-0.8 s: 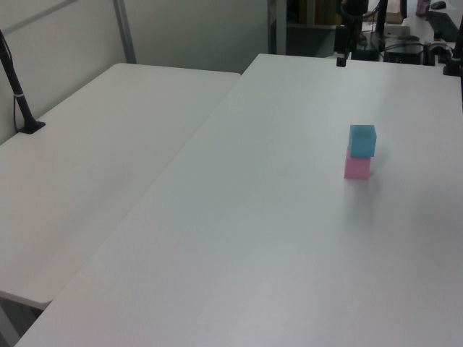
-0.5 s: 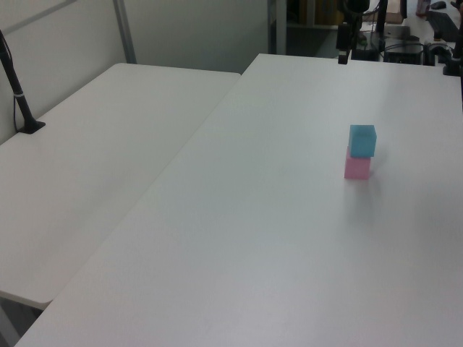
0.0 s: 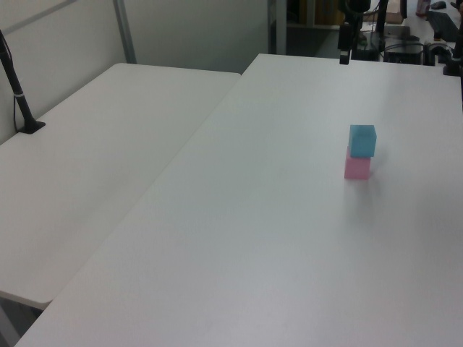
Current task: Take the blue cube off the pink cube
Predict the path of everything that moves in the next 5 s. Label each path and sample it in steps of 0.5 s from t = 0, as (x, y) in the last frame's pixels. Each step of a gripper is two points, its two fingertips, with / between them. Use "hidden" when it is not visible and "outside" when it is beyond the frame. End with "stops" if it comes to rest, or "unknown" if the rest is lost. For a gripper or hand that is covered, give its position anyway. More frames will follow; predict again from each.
blue cube: (362, 141) (362, 141) (362, 141) (362, 141) (362, 141) (360, 132) (376, 83) (384, 80) (382, 98) stops
gripper: (353, 51)/(346, 65) (370, 85)/(369, 101) (364, 108)/(365, 125) (363, 122)/(366, 140) (364, 131)/(366, 143) (363, 127)/(365, 138) (383, 69)/(381, 77) (389, 71)/(389, 79) (385, 92)/(385, 101) (386, 86)/(386, 101) (377, 52)/(374, 67)

